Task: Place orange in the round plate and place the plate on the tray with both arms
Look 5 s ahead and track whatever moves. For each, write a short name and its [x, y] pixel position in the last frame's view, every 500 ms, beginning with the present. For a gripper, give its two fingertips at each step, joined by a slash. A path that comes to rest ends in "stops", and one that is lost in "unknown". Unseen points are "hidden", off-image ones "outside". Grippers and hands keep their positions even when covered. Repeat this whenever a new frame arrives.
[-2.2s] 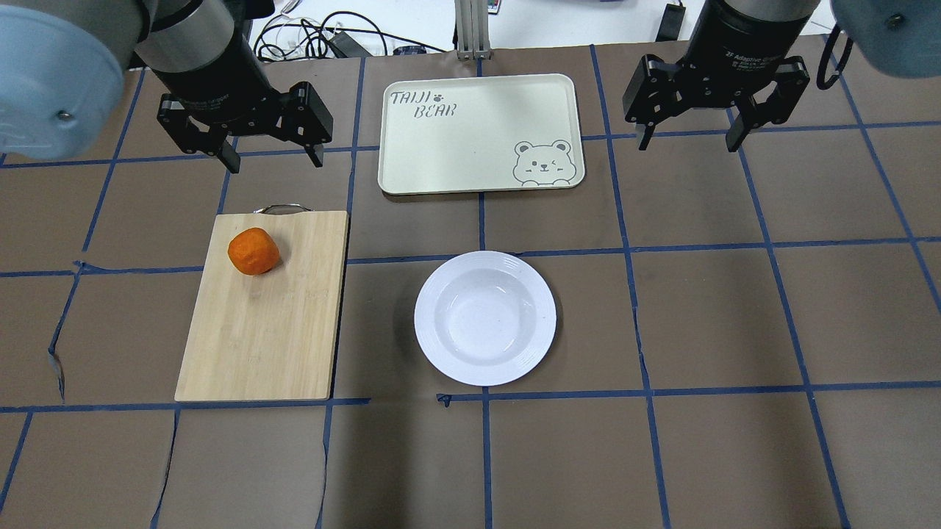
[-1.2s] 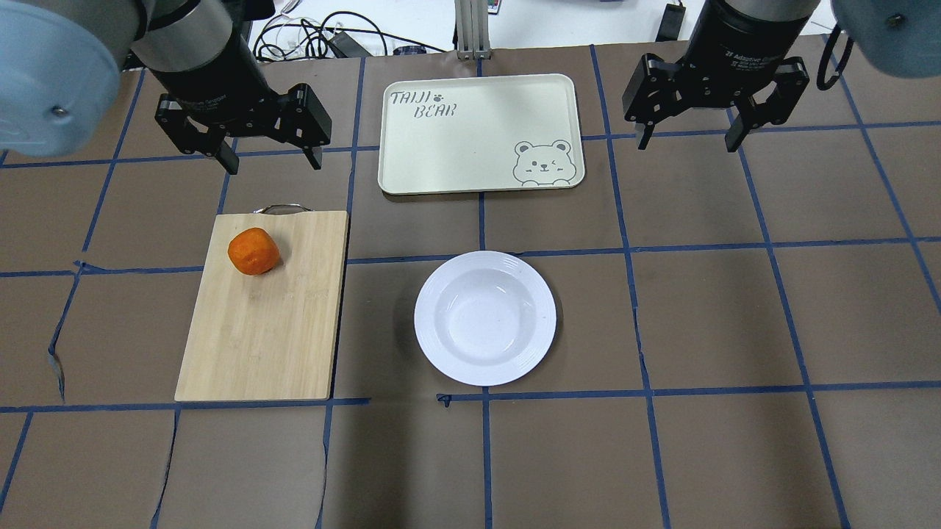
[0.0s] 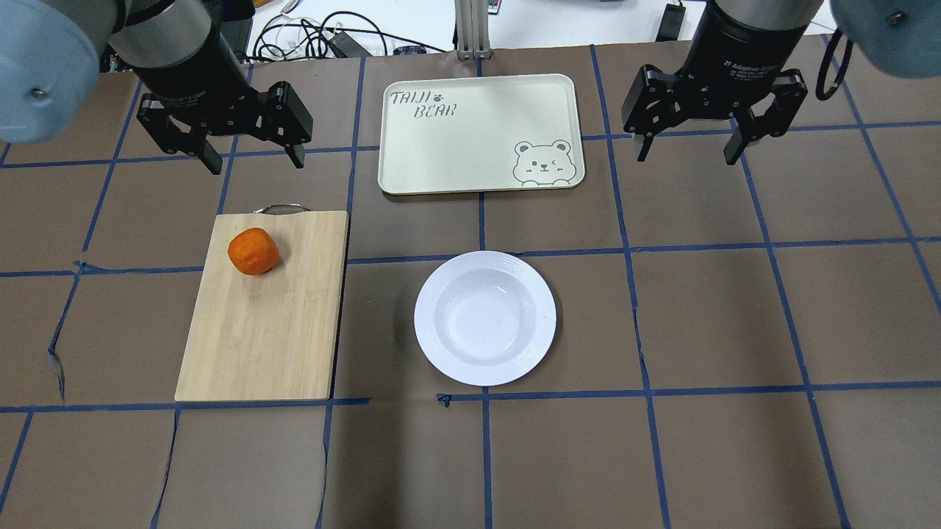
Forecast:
orange: [254, 251] [254, 251] [254, 251] [254, 251] [254, 251] [254, 251] [252, 240] [275, 235] [342, 239] [409, 243] [444, 279]
robot's left gripper: [222, 169]/[298, 162] [218, 168]/[290, 164] [224, 179]/[286, 173] [220, 220]/[273, 204] [225, 250]/[273, 231] [230, 257]/[277, 239] [234, 253]/[274, 240] [233, 226]/[275, 216] [285, 209]/[330, 208] [381, 231]/[427, 236] [440, 271]/[486, 275]
robot's right gripper: [643, 156]/[724, 159] [643, 157]/[724, 160] [642, 160]/[723, 163] [642, 168]/[722, 171] [634, 176]/[712, 181] [632, 178]/[709, 184] [633, 179]/[710, 185] [633, 181]/[710, 187] [642, 179]/[718, 184] [649, 174]/[725, 180] [669, 171]/[746, 178]

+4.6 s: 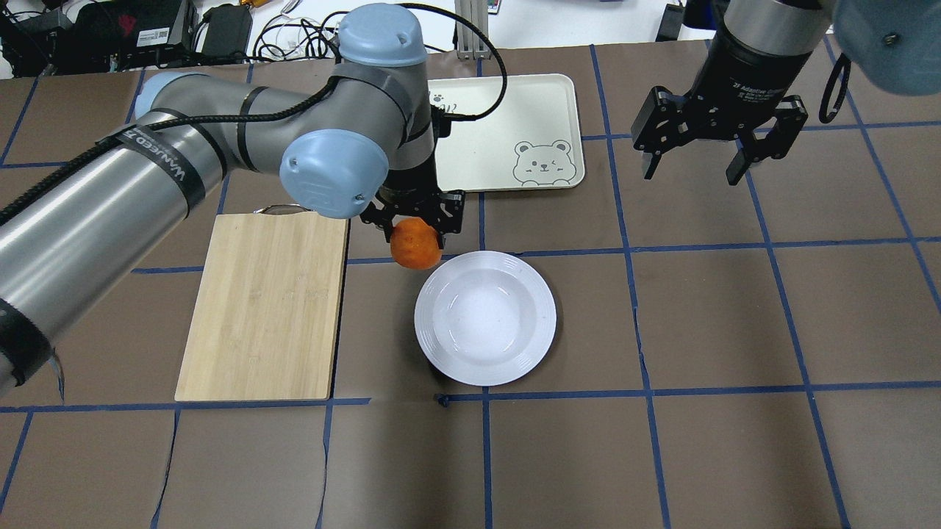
orange: [416, 244] [447, 283] [477, 319] stops
robot's left gripper: [389, 235]/[435, 240] [445, 276]/[491, 280] [456, 313]/[500, 317] [460, 319]/[502, 323] [453, 308]/[507, 311] [423, 254]/[486, 254] [330, 196]/[401, 190] [234, 163]/[306, 157] [205, 158]/[278, 153] stops
robot's right gripper: [650, 174]/[726, 180] [672, 170]/[749, 178] [680, 170]/[756, 177] [680, 177]/[757, 184] [681, 177]/[757, 185] [678, 186]/[748, 194] [648, 201]/[702, 216] [611, 231]/[651, 247] [576, 237]/[604, 259] [563, 242]/[586, 266] [547, 253]/[573, 272]

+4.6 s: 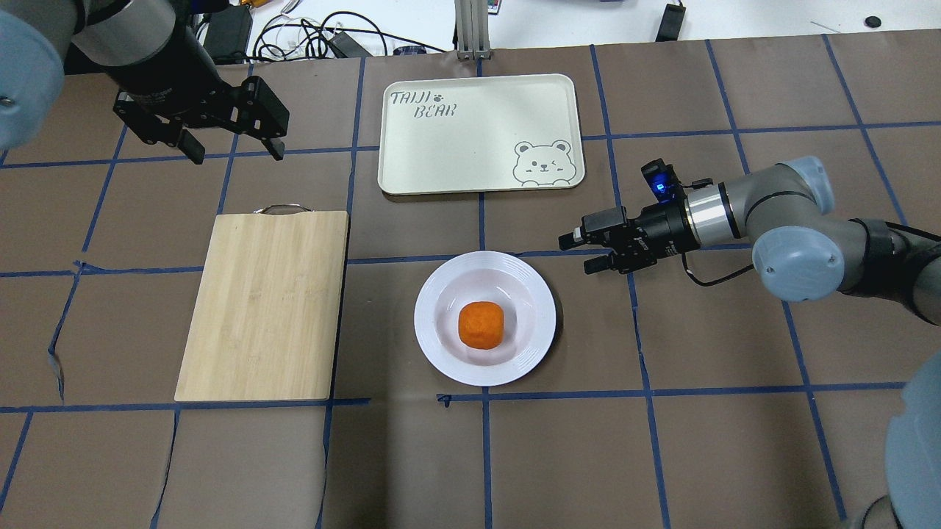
orange: [481, 325] [481, 325] [481, 325] [480, 324] [479, 321] [477, 318] [468, 298] [473, 262] [474, 201] [472, 180] [480, 132]
white round plate: [485, 317] [485, 317] [485, 317] [485, 317] [485, 315] [484, 314] [484, 308] [481, 284] [474, 219] [475, 165] [479, 130]
robot's right gripper: [562, 243]/[585, 266] [546, 255]/[572, 273] [529, 270]/[560, 284] [523, 277]/[554, 290] [515, 284]/[544, 294] [520, 289]/[534, 294] [526, 289]/[530, 291] [526, 268]/[530, 269] [519, 208]/[523, 209] [521, 155]/[523, 156] [522, 120]/[525, 123]

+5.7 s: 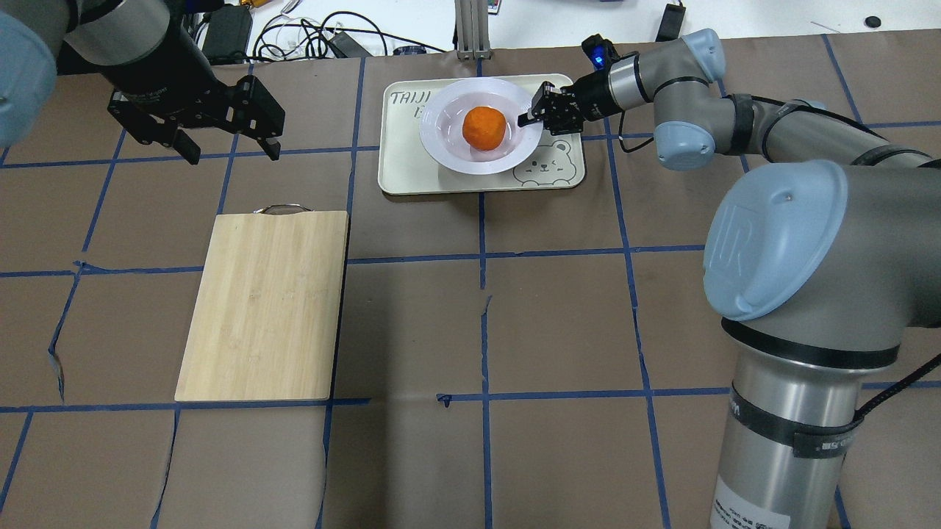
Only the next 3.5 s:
orange: [484, 128] [484, 137] [479, 149] [482, 143] stops
robot's right gripper: [521, 121]/[524, 123] [521, 129]/[524, 132] [520, 118]/[536, 132] [537, 96]/[571, 118] [575, 97]/[621, 119] [625, 111]/[688, 125] [663, 134]/[739, 144] [665, 140]/[749, 147]

